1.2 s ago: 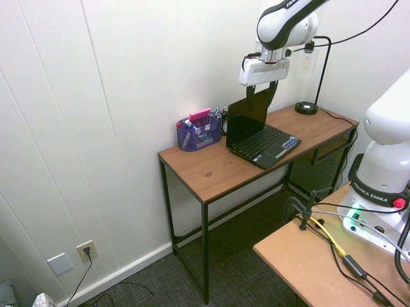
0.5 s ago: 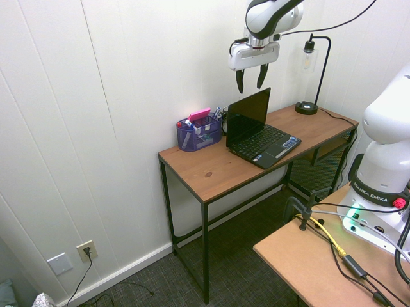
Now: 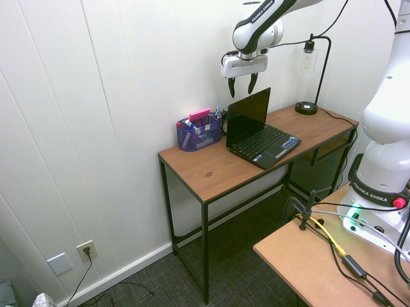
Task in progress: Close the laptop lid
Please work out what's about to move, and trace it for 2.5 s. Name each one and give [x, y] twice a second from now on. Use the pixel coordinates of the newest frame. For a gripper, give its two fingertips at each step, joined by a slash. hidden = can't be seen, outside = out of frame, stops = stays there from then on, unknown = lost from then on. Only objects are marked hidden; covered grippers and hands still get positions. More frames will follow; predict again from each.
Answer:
black laptop: [259, 130] [259, 130] [259, 131] [261, 133] [264, 140] [265, 143]
robot gripper: [233, 98]/[249, 94] [239, 103]/[248, 100] [244, 105]/[248, 103] [254, 108]/[256, 107] [264, 121]/[266, 120] [269, 132]/[271, 131]

